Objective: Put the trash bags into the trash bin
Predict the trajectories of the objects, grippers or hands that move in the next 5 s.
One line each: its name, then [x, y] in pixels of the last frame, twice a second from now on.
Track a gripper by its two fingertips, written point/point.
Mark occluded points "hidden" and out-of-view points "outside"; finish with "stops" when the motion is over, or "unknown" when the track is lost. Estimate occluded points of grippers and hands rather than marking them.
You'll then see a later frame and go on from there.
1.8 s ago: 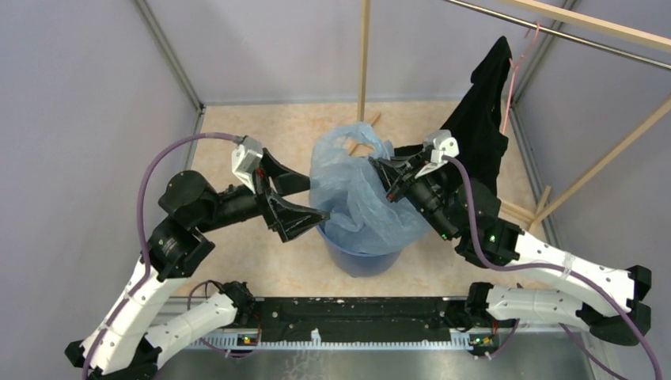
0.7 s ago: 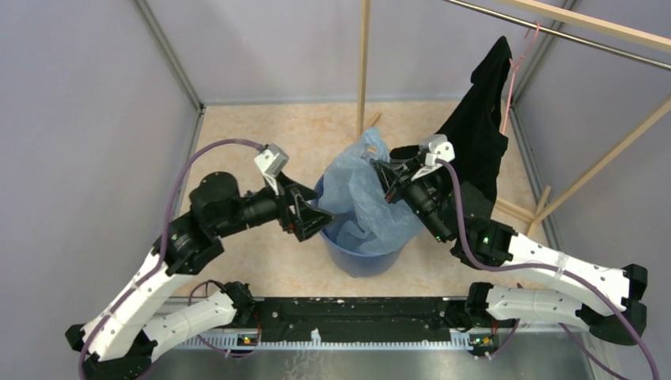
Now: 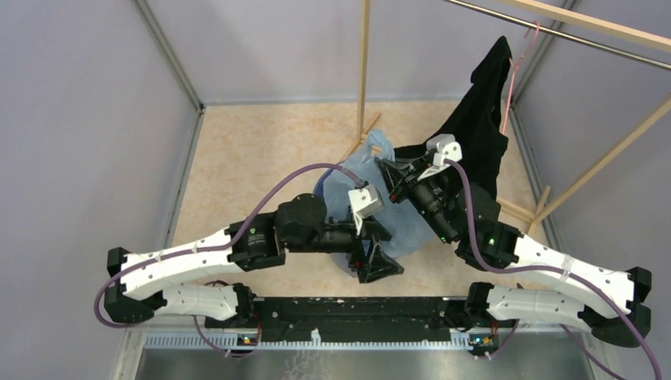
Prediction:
translucent light blue trash bag: [374, 199] [372, 196] [371, 204] [367, 209] [361, 204] [353, 193] [351, 183] stops
blue plastic trash bin: [364, 216] [365, 216] [366, 218] [367, 219] [362, 218] [355, 209] [359, 190] stops
robot's left gripper: [392, 236]/[404, 266] [373, 218]/[379, 222] [358, 222]/[382, 238] [331, 214]/[354, 231] [288, 183]/[315, 186] [319, 170]/[321, 170] [323, 155]/[325, 156] [295, 136]/[329, 138] [345, 145]/[369, 142] [345, 143]/[353, 143] [340, 149]/[340, 149]
robot's right gripper: [377, 156]/[377, 156] [374, 160]/[374, 160] [369, 178]/[369, 178] [382, 182]/[382, 182] [383, 188]/[383, 188] [356, 177]/[356, 177] [349, 172]/[349, 172] [357, 171]/[357, 171] [352, 176]/[352, 176] [351, 178]/[352, 176] [374, 186]/[388, 178]

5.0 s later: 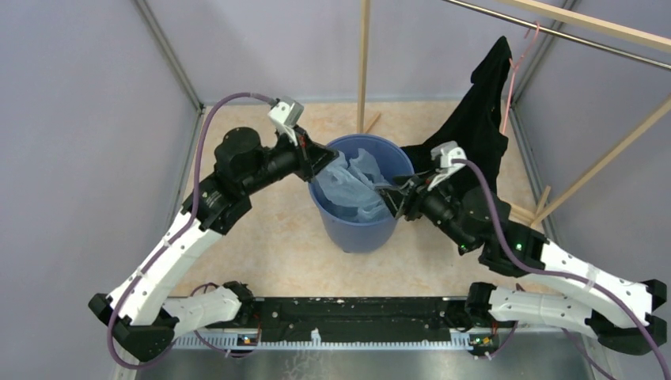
robot's left gripper: [339, 151]/[339, 151] [327, 180]/[327, 180] [317, 184]/[317, 184] [291, 194]/[291, 194] [268, 201]/[292, 196] [296, 206]/[309, 188] [316, 188]/[327, 172] [326, 177]/[334, 170] [302, 193]/[302, 193] [291, 224]/[291, 224] [292, 228]/[292, 228]
robot's right gripper: [377, 185]/[392, 177] [363, 176]/[388, 161] [360, 177]/[366, 173] [424, 145]/[424, 145] [419, 164]/[451, 164] [394, 173]/[426, 176] [401, 168]/[401, 168] [395, 163]/[395, 163] [420, 184]/[420, 184] [428, 207]/[428, 207] [425, 213]/[425, 213]

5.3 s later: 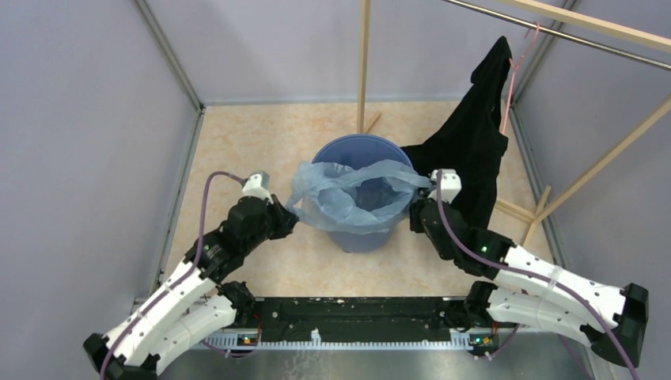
translucent light blue trash bag: [356, 196] [358, 195] [363, 189] [368, 192] [366, 194] [366, 189] [365, 181] [363, 181] [362, 181] [361, 186] [359, 187]
robot's left gripper: [297, 216]/[297, 216] [281, 216]/[299, 215] [258, 193]/[289, 200] [274, 189]/[304, 198] [278, 184]/[306, 192] [286, 183]/[297, 187] [288, 176]/[294, 178] [289, 156]/[292, 156] [292, 171]/[292, 171] [301, 194]/[303, 194] [284, 195]/[304, 193]
robot's right gripper: [411, 204]/[412, 204] [408, 214]/[433, 209] [411, 188]/[443, 172] [449, 183]/[489, 166] [388, 157]/[416, 134] [402, 130]/[406, 128] [398, 118]/[398, 118] [404, 129]/[404, 129] [396, 132]/[396, 132] [404, 156]/[409, 155] [418, 170]/[441, 168]

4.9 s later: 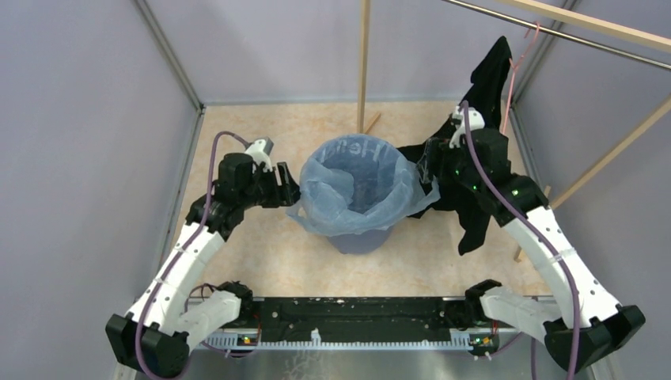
robot's left gripper: [285, 192]/[304, 191] [306, 231]/[310, 230] [318, 236]/[318, 235] [318, 240]/[320, 239] [315, 239]/[318, 238] [315, 239]/[318, 238] [315, 240]/[318, 238] [314, 240]/[319, 238] stops
robot's right gripper: [418, 165]/[442, 163] [409, 208]/[416, 208] [401, 212]/[406, 212] [403, 216]/[417, 217] [422, 162]/[448, 159] [344, 180]/[357, 172] [321, 196]/[334, 190] [346, 193]/[369, 181] [330, 209]/[352, 197] [346, 194]/[373, 182] [339, 209]/[364, 199]

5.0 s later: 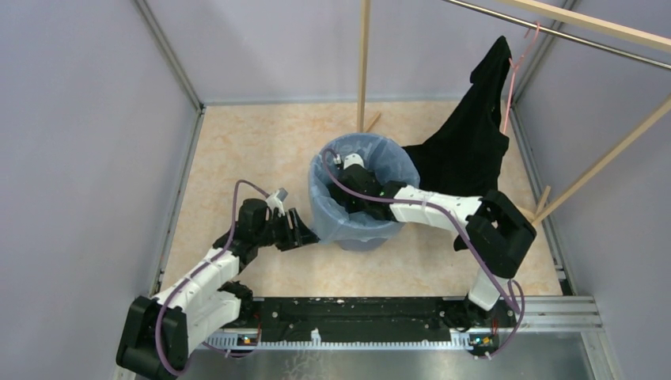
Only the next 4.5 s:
translucent light blue trash bag: [363, 189] [359, 185] [360, 185] [360, 184] [345, 172] [306, 142] [287, 107] [285, 102] stops
blue plastic trash bin: [364, 191] [360, 189] [361, 189] [361, 189] [346, 178] [307, 150] [289, 117] [287, 110] stops
robot's left gripper: [309, 241]/[319, 238] [300, 237]/[316, 233] [284, 221]/[303, 218] [267, 188]/[291, 187] [247, 184]/[276, 186] [239, 179]/[271, 182] [238, 179]/[270, 182] [239, 180]/[271, 183] [265, 184]/[292, 181] [227, 127]/[258, 127]
robot's right gripper: [339, 209]/[364, 199] [334, 191]/[362, 180] [372, 169]/[404, 155] [393, 228]/[419, 212] [368, 223]/[393, 207] [323, 196]/[346, 181] [309, 158]/[336, 154] [329, 148]/[356, 145] [364, 190]/[390, 178] [459, 136]/[493, 122]

